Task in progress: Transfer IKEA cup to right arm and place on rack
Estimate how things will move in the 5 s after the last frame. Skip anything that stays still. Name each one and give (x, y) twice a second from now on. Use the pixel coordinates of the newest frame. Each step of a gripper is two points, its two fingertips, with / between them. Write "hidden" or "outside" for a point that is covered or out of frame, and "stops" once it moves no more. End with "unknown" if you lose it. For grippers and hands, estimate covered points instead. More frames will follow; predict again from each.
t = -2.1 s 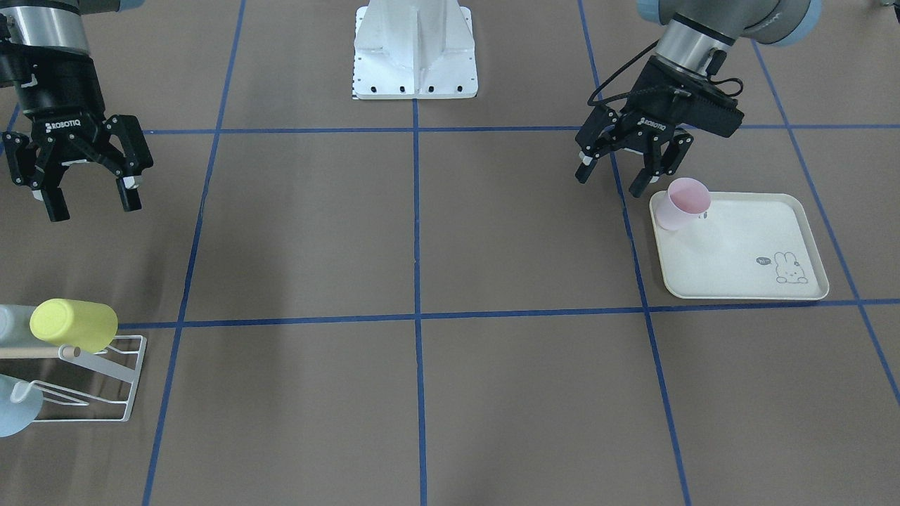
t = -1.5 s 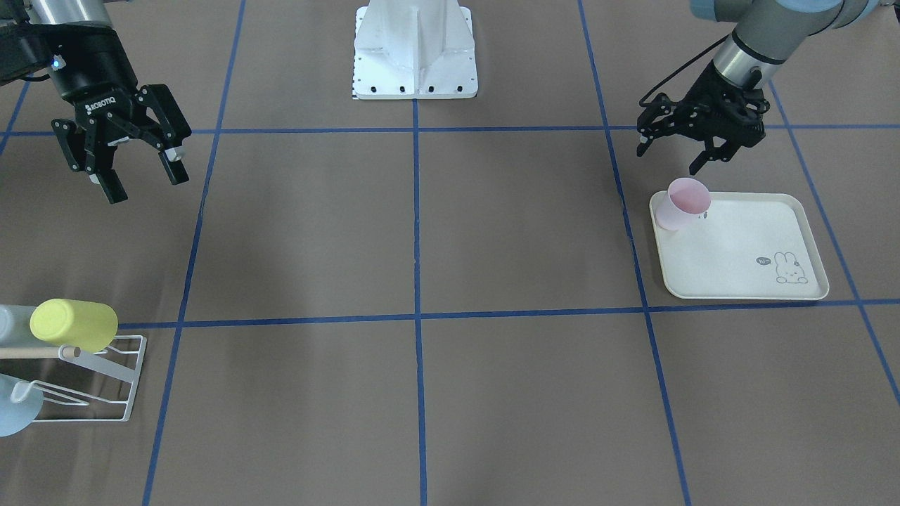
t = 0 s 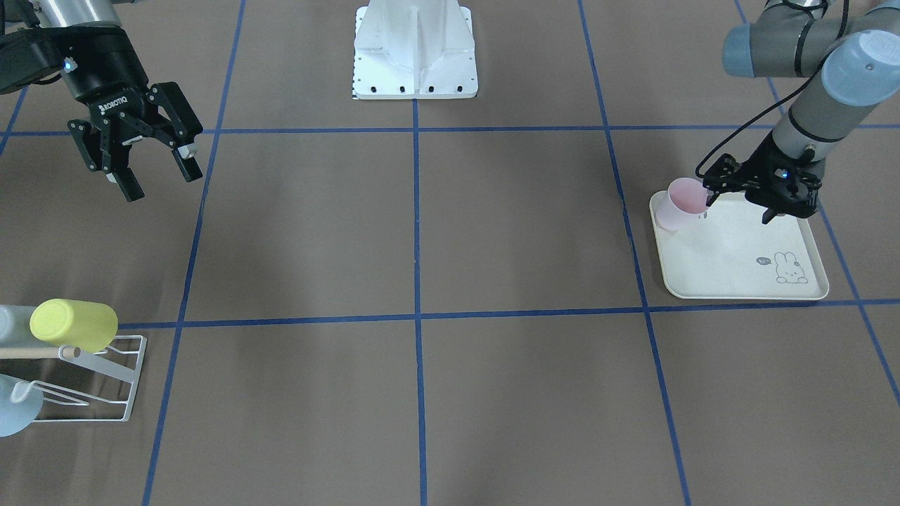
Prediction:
pink plastic cup: (682, 205) (682, 205) (682, 205) (682, 205) (690, 206) (697, 206) (706, 211) (726, 245) (712, 263) (635, 253) (559, 243)
robot's left gripper: (761, 220)/(710, 204) (744, 217)/(695, 200) (739, 217)/(691, 201) (727, 217)/(687, 202) (710, 214)/(696, 209) (700, 210)/(698, 209) (738, 216)/(735, 215) (787, 247)/(785, 247) (752, 265)/(750, 265) (710, 260)/(709, 259) (582, 249)/(581, 248)
robot's right gripper: (195, 182)/(141, 201) (195, 183)/(140, 201) (196, 183)/(142, 201) (199, 181)/(145, 200) (202, 181)/(147, 200) (204, 181)/(149, 200) (207, 179)/(152, 199) (215, 176)/(160, 197) (224, 168)/(172, 192) (241, 153)/(193, 183) (257, 146)/(214, 178)

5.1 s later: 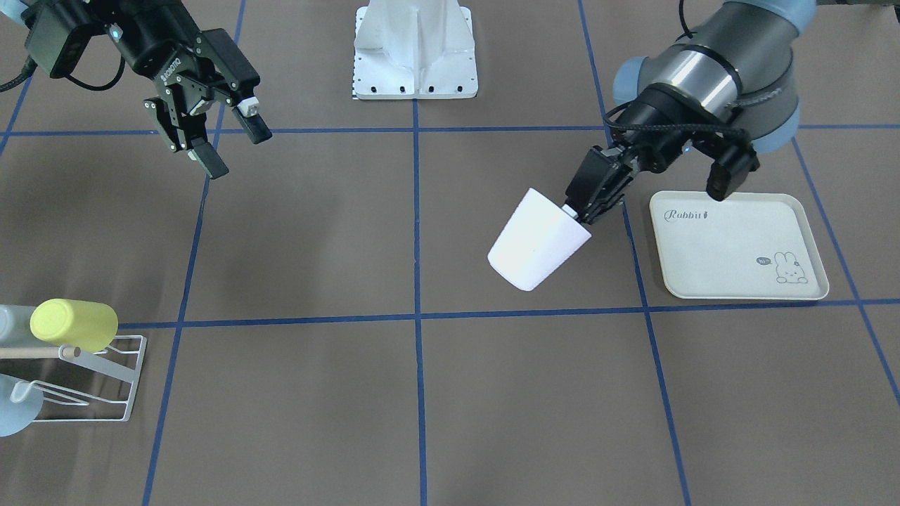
pink plastic cup: (537, 240) (507, 216) (477, 191) (447, 173) (417, 159) (388, 146) (372, 137) (359, 128) (353, 123) stops
robot's left gripper: (549, 242)/(549, 241) (504, 219)/(504, 218) (483, 197)/(484, 196) (442, 174)/(443, 174) (412, 162)/(413, 161) (388, 149)/(389, 149) (374, 141)/(374, 140) (360, 130)/(361, 129) (355, 126)/(356, 125) stops
robot's right gripper: (266, 143)/(225, 176) (278, 136)/(259, 178) (332, 119)/(326, 168) (357, 98)/(359, 151) (350, 102)/(356, 154) (344, 113)/(350, 164) stops

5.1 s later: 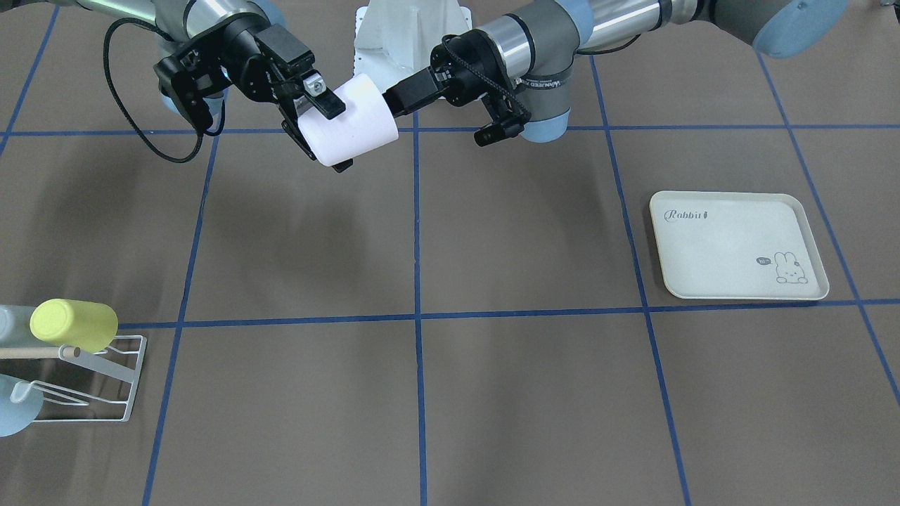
pink plastic cup: (347, 121) (345, 119) (342, 117) (309, 156) (260, 216) (183, 288) (118, 344) (66, 391) (14, 438) (2, 428) (2, 407)
robot's left gripper: (350, 124)/(351, 123) (349, 123)/(350, 123) (345, 128)/(351, 121) (354, 130)/(364, 110) (362, 139)/(367, 108) (402, 178)/(396, 140) (423, 197)/(394, 154) (442, 213)/(403, 173) stops
robot's right gripper: (341, 116)/(348, 167) (342, 118)/(349, 167) (344, 129)/(351, 164) (312, 140)/(322, 178) (262, 214)/(256, 247) (192, 315)/(153, 326) (78, 387)/(21, 380) outside outside outside outside

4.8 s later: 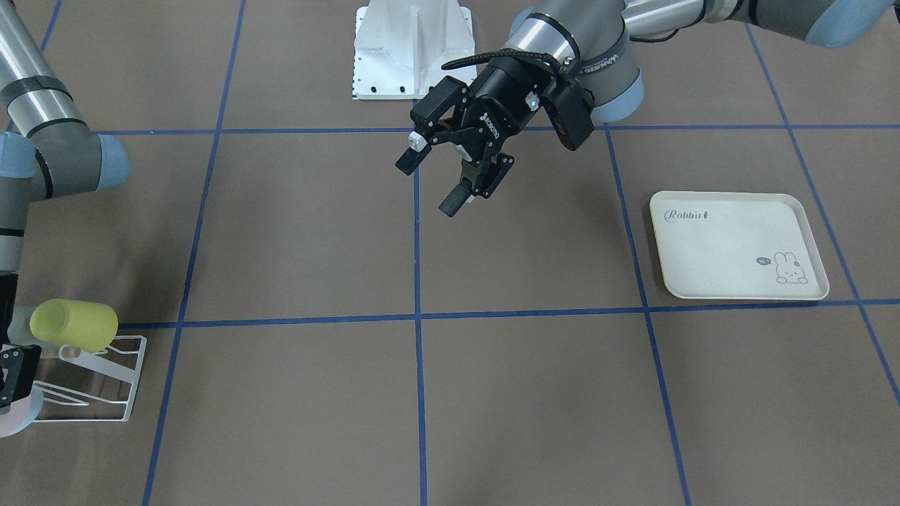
pink plastic cup: (1, 409) (3, 403) (4, 397) (12, 393) (22, 392) (42, 400) stops
robot's left gripper: (443, 213)/(403, 173) (443, 214)/(403, 174) (442, 214)/(402, 176) (442, 216)/(402, 178) (442, 216)/(402, 178) (442, 215)/(403, 177) (458, 215)/(415, 177) (555, 218)/(494, 185) (730, 246)/(655, 219) outside/(853, 246) outside
robot's right gripper: outside (0, 433)/outside (0, 423)/outside (17, 420)/outside (26, 415)/outside (47, 405)/outside (14, 388)/outside outside outside outside outside

